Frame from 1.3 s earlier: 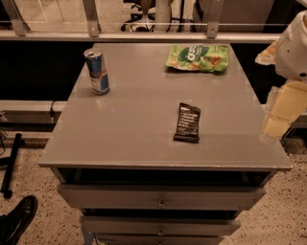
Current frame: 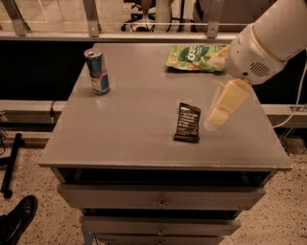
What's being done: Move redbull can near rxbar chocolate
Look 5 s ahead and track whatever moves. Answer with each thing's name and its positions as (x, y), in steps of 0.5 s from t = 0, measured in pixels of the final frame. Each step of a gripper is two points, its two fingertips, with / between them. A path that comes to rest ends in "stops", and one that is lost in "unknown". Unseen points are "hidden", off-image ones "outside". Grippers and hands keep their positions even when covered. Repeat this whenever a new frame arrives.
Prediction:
blue and silver Red Bull can: (97, 72) (97, 72) (97, 72) (97, 72) (97, 72) (97, 72) (97, 72) (97, 72) (97, 72) (97, 64) (103, 52)
robot gripper: (209, 126)/(210, 62) (193, 121)/(198, 58) (174, 113)/(181, 54) (154, 105)/(163, 50) (134, 98)/(146, 48) (117, 93)/(131, 47) (104, 91)/(121, 50) (91, 89)/(112, 49) (82, 82)/(100, 53) (84, 66)/(100, 48) (91, 51)/(106, 36)

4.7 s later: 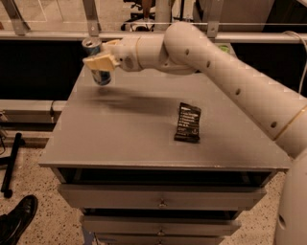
blue and silver Red Bull can: (97, 61) (110, 50) (141, 57) (169, 67) (182, 75) (195, 83) (203, 86) (208, 87) (211, 88) stops
robot gripper: (85, 61)/(100, 46) (99, 50)/(113, 34) (131, 58)/(145, 40) (159, 69)/(175, 51) (173, 78)/(189, 60) (186, 86)/(203, 68) (192, 91)/(212, 71) (194, 94)/(217, 71) (196, 111)/(224, 66) (209, 113)/(237, 67) (247, 114)/(276, 67)

